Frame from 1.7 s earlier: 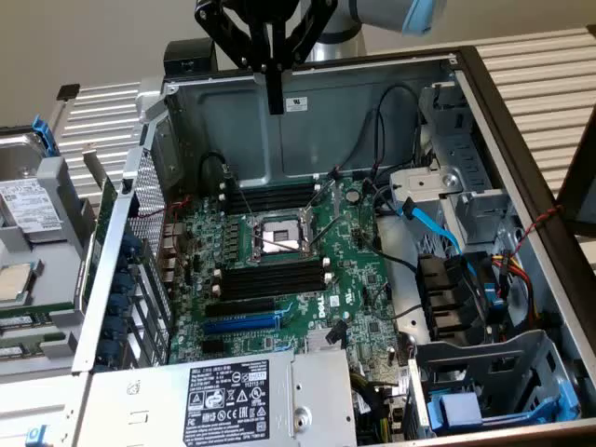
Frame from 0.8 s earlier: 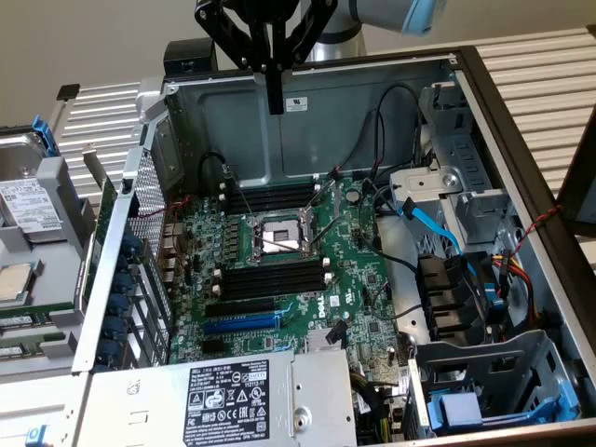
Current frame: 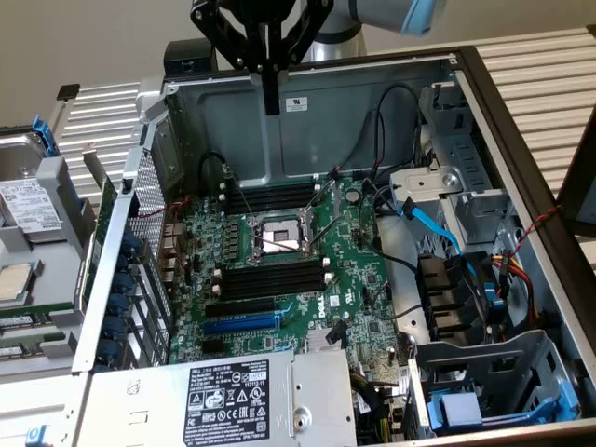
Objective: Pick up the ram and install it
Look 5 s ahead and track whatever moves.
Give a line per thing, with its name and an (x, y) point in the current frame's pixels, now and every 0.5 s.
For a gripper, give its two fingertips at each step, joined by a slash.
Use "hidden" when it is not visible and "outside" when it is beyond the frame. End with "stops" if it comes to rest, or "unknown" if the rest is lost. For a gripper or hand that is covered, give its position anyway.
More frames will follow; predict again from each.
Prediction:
black two-finger gripper: (269, 114)/(277, 113) (250, 117)/(257, 116) (230, 121)/(238, 120) (211, 124)/(218, 123) (188, 129)/(196, 128) (165, 134)/(173, 133) (142, 138)/(149, 138) (118, 144)/(126, 143) (94, 150)/(101, 149) (70, 156)/(77, 156) (46, 163)/(54, 162)

